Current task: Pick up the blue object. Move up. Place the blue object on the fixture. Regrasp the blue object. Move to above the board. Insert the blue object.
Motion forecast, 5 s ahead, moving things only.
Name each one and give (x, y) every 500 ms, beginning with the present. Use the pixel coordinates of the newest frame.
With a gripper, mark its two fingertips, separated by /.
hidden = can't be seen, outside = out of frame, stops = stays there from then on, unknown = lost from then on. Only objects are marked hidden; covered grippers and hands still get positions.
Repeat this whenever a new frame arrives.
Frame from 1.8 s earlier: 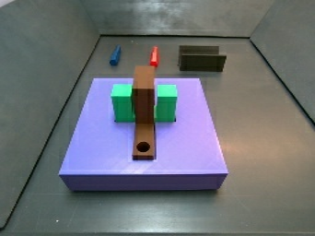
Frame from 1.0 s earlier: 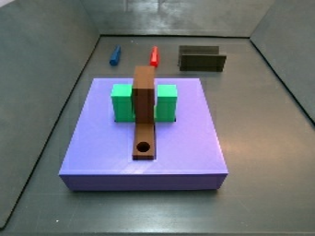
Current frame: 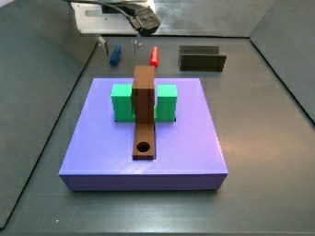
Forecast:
blue peg: (115, 56) (115, 56) (115, 56) (116, 55) (116, 54) (113, 48) (112, 37) (115, 31) (119, 26) (129, 24) (139, 23)
gripper: (136, 55)/(108, 55) (132, 61)/(104, 61) (120, 63)/(108, 63) (121, 64)/(108, 64) (122, 62)/(109, 62) (120, 59)/(107, 60) (116, 41)/(103, 42) (118, 40)/(105, 40) (125, 30)/(111, 30) (128, 21)/(112, 22) (143, 23)/(127, 23)

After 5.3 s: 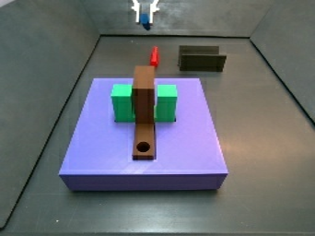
blue peg: (145, 22) (157, 23) (170, 23) (184, 28) (195, 37) (203, 43) (209, 47) (209, 50) stops
gripper: (152, 24)/(137, 23) (167, 26)/(152, 25) (178, 24)/(162, 24) (191, 27)/(176, 26) (204, 39)/(189, 39) (215, 45)/(200, 45) (219, 49)/(205, 49) (218, 52)/(204, 52) (226, 51)/(194, 52) (234, 28)/(200, 30) (245, 15)/(209, 16)

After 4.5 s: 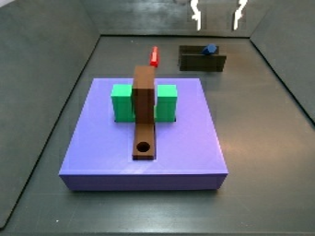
gripper: (234, 28)/(200, 30) (245, 15)/(209, 16) (244, 27)/(208, 27) (244, 31)/(210, 31) (243, 31)/(209, 30) (239, 37)/(206, 35) (236, 39)/(203, 37) (233, 43)/(201, 43) (229, 43)/(197, 43) (226, 48)/(195, 49) (224, 50)/(194, 51)

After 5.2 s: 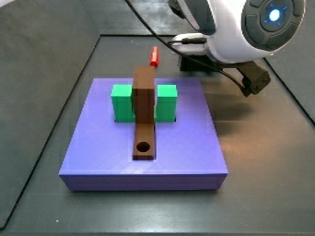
gripper: (224, 50)/(194, 51) (216, 51)/(198, 51) (214, 51)/(200, 51) (213, 51)/(199, 51) (213, 50)/(199, 51) (224, 8)/(208, 9) outside outside outside outside outside

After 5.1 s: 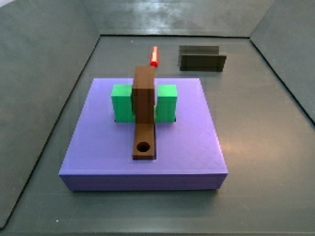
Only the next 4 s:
blue peg: hidden (151, 2) (144, 52) (154, 90) (150, 106) (146, 117) (143, 119) (145, 121) (145, 126)
gripper: outside outside (161, 51)/(125, 51) (167, 90)/(137, 90) (163, 113)/(134, 113) (161, 117)/(131, 117) (160, 117)/(131, 117) (155, 120)/(126, 120) (158, 128)/(131, 128)

